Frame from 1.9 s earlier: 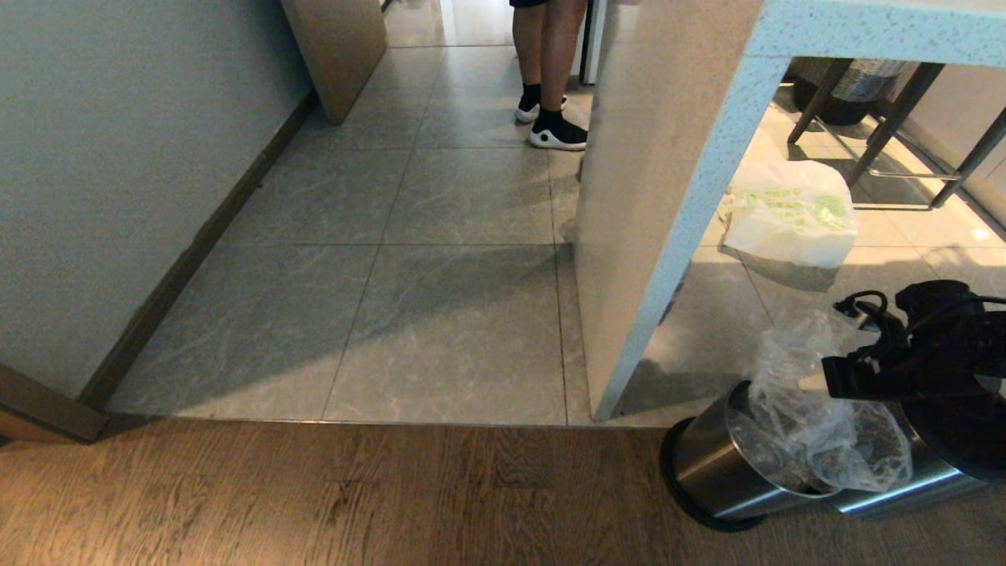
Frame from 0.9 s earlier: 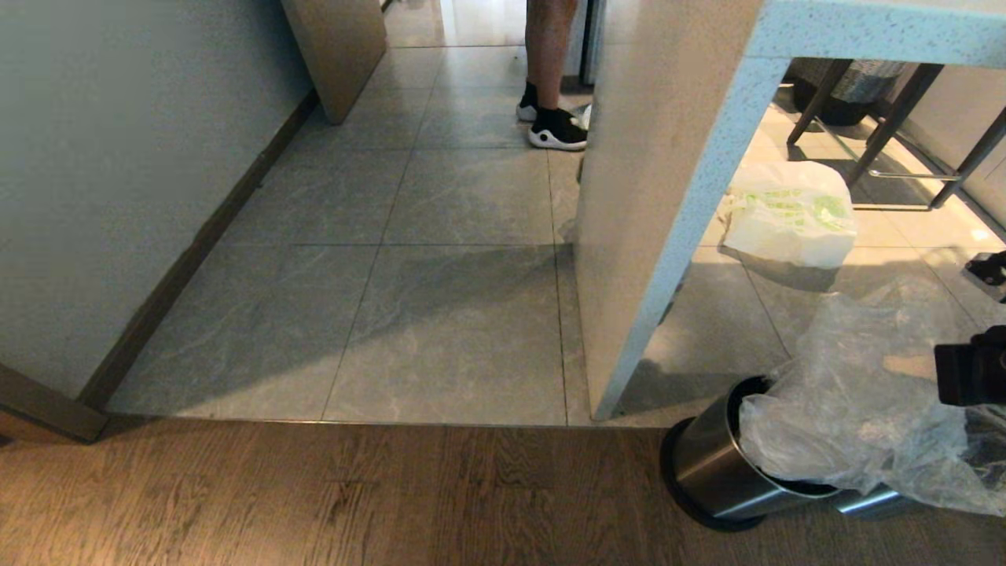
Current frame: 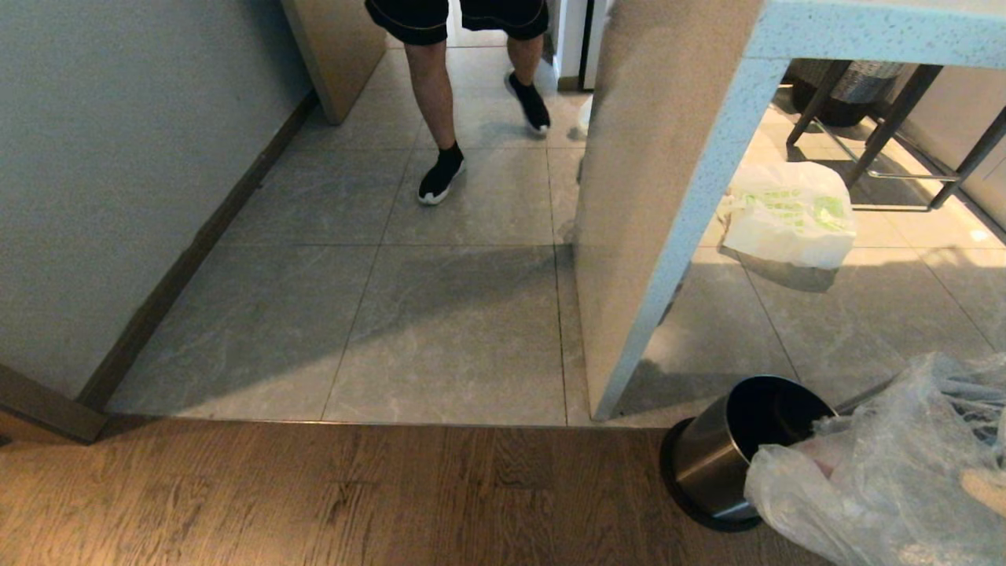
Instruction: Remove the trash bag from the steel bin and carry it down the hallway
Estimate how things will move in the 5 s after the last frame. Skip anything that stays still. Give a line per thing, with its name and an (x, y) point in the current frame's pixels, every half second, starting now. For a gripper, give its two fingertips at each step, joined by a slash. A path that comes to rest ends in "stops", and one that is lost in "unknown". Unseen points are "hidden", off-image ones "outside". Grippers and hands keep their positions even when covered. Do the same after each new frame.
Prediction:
translucent plastic trash bag: (896, 483) (934, 521) (925, 524) (924, 524) (927, 524) (933, 524) (948, 524) (956, 520) stops
robot's right gripper: (963, 470)/(965, 470) outside outside stops

